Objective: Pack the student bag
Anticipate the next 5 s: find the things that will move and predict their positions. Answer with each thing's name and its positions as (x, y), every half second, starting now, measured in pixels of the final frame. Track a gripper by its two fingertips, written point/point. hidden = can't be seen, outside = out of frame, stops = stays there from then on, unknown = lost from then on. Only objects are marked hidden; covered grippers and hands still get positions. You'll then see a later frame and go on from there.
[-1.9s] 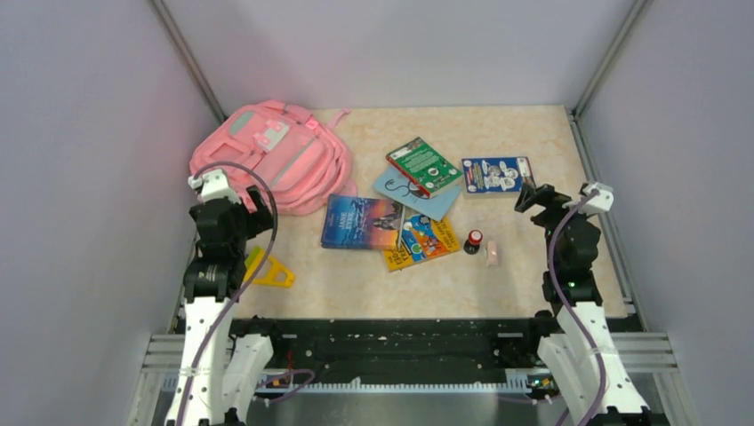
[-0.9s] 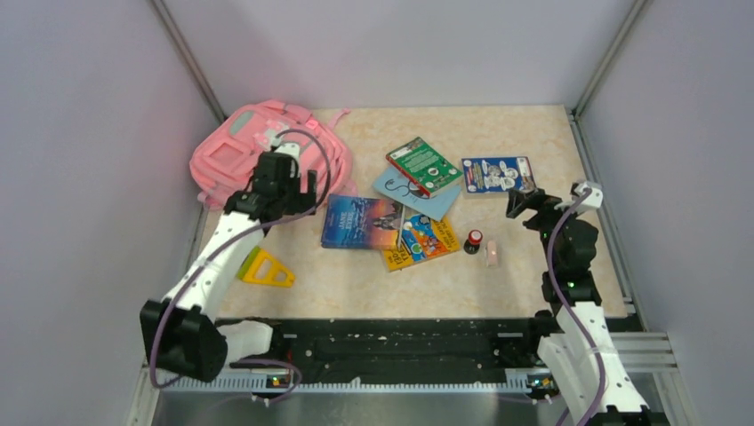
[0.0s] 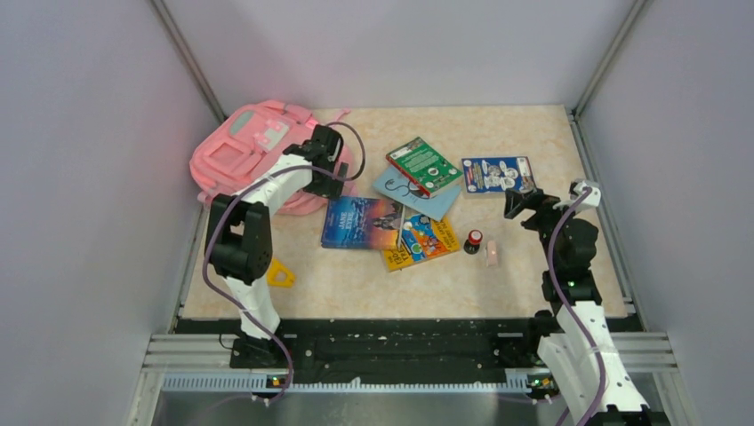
pink backpack: (272, 158) (272, 158) (282, 159) (303, 163) (320, 169) (330, 174) (334, 175) (357, 170) (376, 165) (373, 178) (375, 184)
robot's left gripper: (299, 191)/(329, 198) (296, 189)/(321, 196) (311, 193)/(311, 193) (306, 156)/(306, 156) (347, 167)/(347, 167) (353, 169)/(353, 169) (354, 168)/(354, 168) (334, 160)/(361, 179) (346, 200)/(369, 222) (339, 199)/(367, 220) (361, 213)/(361, 213)
robot's right gripper: (509, 189)/(541, 196) (508, 189)/(539, 196) (508, 189)/(539, 196) (498, 179)/(527, 186) (426, 187)/(449, 182) (364, 202)/(386, 195) (350, 178)/(356, 176) (388, 166)/(391, 165) (408, 165)/(410, 164) (403, 177)/(406, 176) (404, 179)/(408, 177)

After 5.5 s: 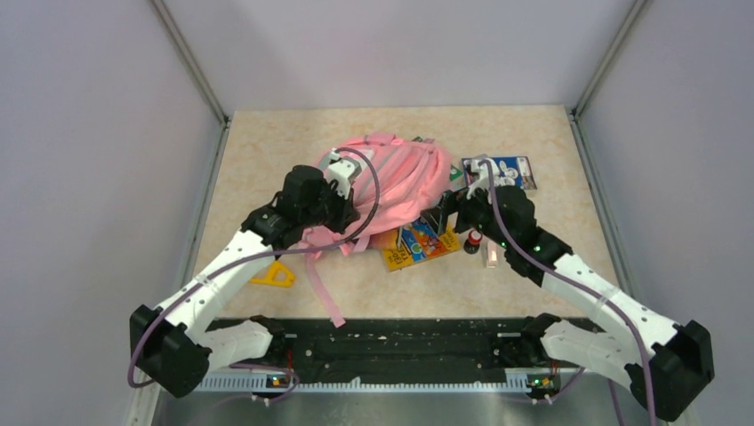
robot's right gripper: (422, 211)/(447, 200) (367, 267)/(383, 242) (346, 271)/(358, 257) (353, 245)/(362, 238) (348, 248)/(355, 241) (343, 245)/(349, 238) (339, 241)/(339, 241) (351, 239)/(352, 239) (368, 237)/(368, 236) (378, 246)/(385, 242) (375, 258)/(392, 244)

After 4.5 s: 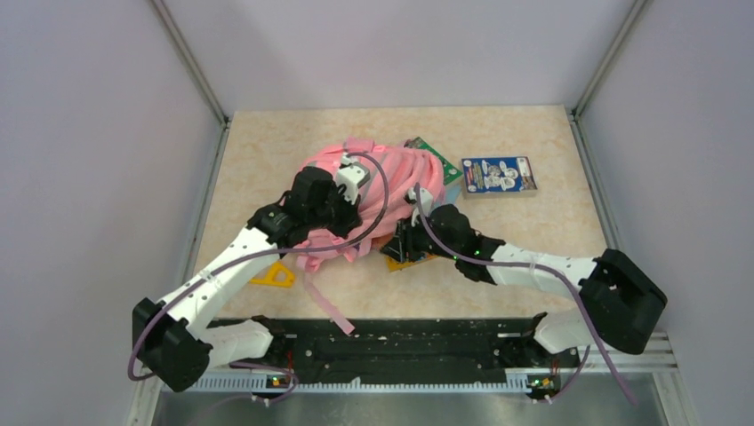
pink backpack: (365, 198) (364, 198) (364, 198) (364, 198) (364, 198) (363, 198) (358, 199) (349, 201) (344, 207) stops
robot's left gripper: (360, 220)/(360, 220) (360, 224)/(360, 224) (360, 224)/(360, 224) (359, 223)/(359, 223) (359, 220)/(359, 220) (361, 220)/(361, 220) (361, 226)/(361, 226) (346, 219)/(346, 219) (363, 203)/(385, 227) (400, 218)/(419, 241) (407, 226)/(407, 226)
robot's right gripper: (380, 248)/(388, 243) (374, 256)/(391, 243) (352, 252)/(371, 242) (359, 244)/(361, 243) (369, 236)/(370, 236) (377, 232)/(377, 232) (396, 221)/(396, 221) (421, 200)/(422, 200) (414, 226)/(414, 225) stops

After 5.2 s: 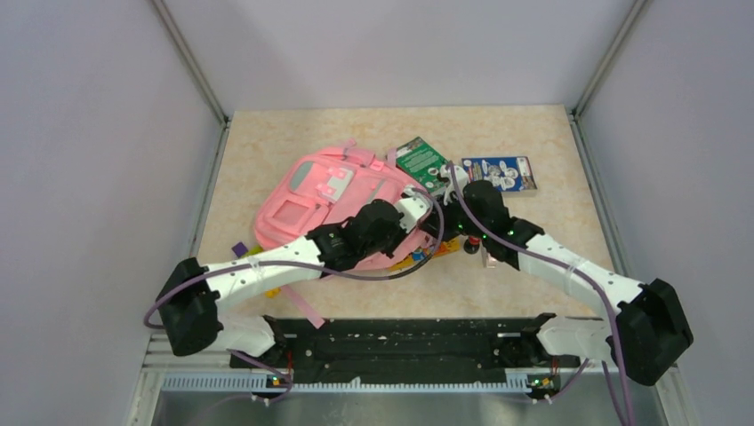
pink backpack: (339, 211) (328, 217) (328, 221) (328, 221) (328, 221) (326, 222) (326, 231) (328, 240) (313, 235) (288, 229) (278, 228)
yellow triangle ruler: (258, 273) (239, 272) (234, 272) (233, 272) (233, 272) (233, 272) hidden (224, 280) (211, 278) (194, 278) (187, 280)
small purple block: (239, 249) (233, 243) (227, 242) (226, 242) (226, 242) (226, 242) hidden hidden hidden (181, 256) (176, 259)
robot's left gripper: (400, 232)/(400, 232) (365, 238)/(365, 238) (359, 238)/(369, 249) (371, 223)/(395, 241) (369, 222)/(386, 233) (360, 221)/(360, 221) (316, 197)/(316, 197) (309, 198)/(309, 198) (288, 173)/(288, 173) (271, 174)/(271, 174) (271, 176)/(271, 176)
robot's right gripper: (422, 224)/(422, 224) (406, 212)/(407, 212) (405, 220)/(405, 220) (407, 220)/(407, 220) (407, 220)/(408, 219) (400, 211)/(400, 211) (377, 189)/(377, 189) (361, 192)/(361, 192) (363, 176)/(374, 172) (396, 181)/(414, 177) (390, 216)/(404, 214)

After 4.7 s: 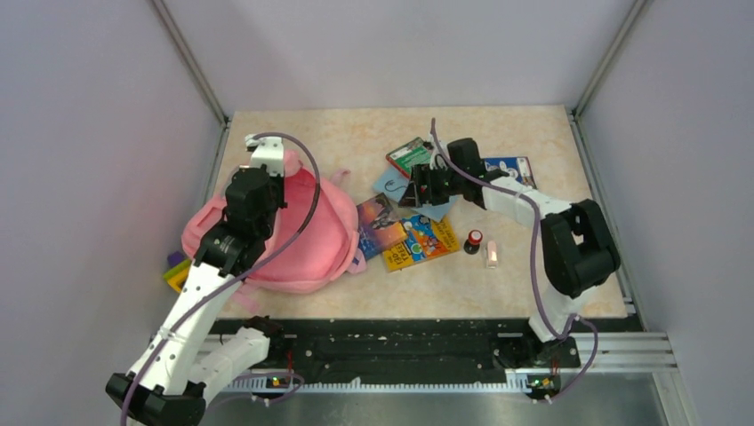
blue book with sunset cover: (366, 228) (366, 228) (362, 230) (368, 226) (393, 200) (377, 213) (344, 220) (317, 209) (298, 208) (284, 212) (294, 219)
robot's left gripper: (269, 176)/(269, 176) (272, 177)/(272, 177) (273, 177)/(273, 177) (274, 178)/(274, 178) (278, 180)/(278, 180) (282, 181)/(282, 181) (286, 184)/(286, 184) stops
robot's right gripper: (398, 204)/(415, 202) (388, 217)/(401, 216) (372, 220)/(381, 219) (378, 221)/(380, 221) (426, 181)/(430, 182) (410, 204)/(414, 205) (372, 222)/(375, 223) (339, 200)/(341, 202) (325, 210)/(328, 212) (303, 214)/(307, 216) (309, 220)/(328, 221)

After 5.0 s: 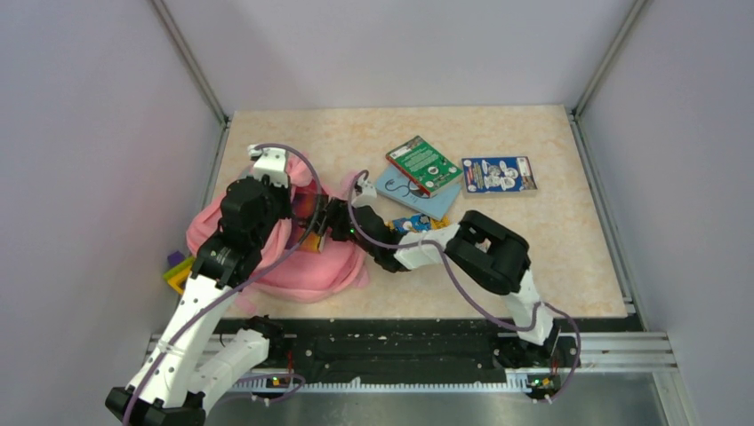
green and red book: (424, 166) (424, 166) (424, 166) (424, 166) (427, 164) (432, 163) (428, 165) (425, 193) (405, 238) (398, 232) (391, 227)
robot's left gripper: (288, 184)/(288, 184) (289, 184)/(289, 184) (289, 184)/(289, 184) (290, 184)/(290, 184) (290, 184)/(290, 184) (289, 184)/(289, 184) (289, 184)/(289, 184) (295, 185)/(308, 189) (356, 196)/(371, 228) (381, 227)/(383, 245) (366, 220)/(368, 226)
robot's right gripper: (307, 219)/(325, 221) (342, 204)/(369, 198) (396, 193)/(424, 180) (377, 172)/(401, 156) (390, 163)/(407, 150) (402, 155)/(404, 154) (419, 143)/(421, 142) (409, 163)/(410, 162) (383, 208)/(384, 207) (379, 229)/(379, 228) (405, 223)/(415, 192)

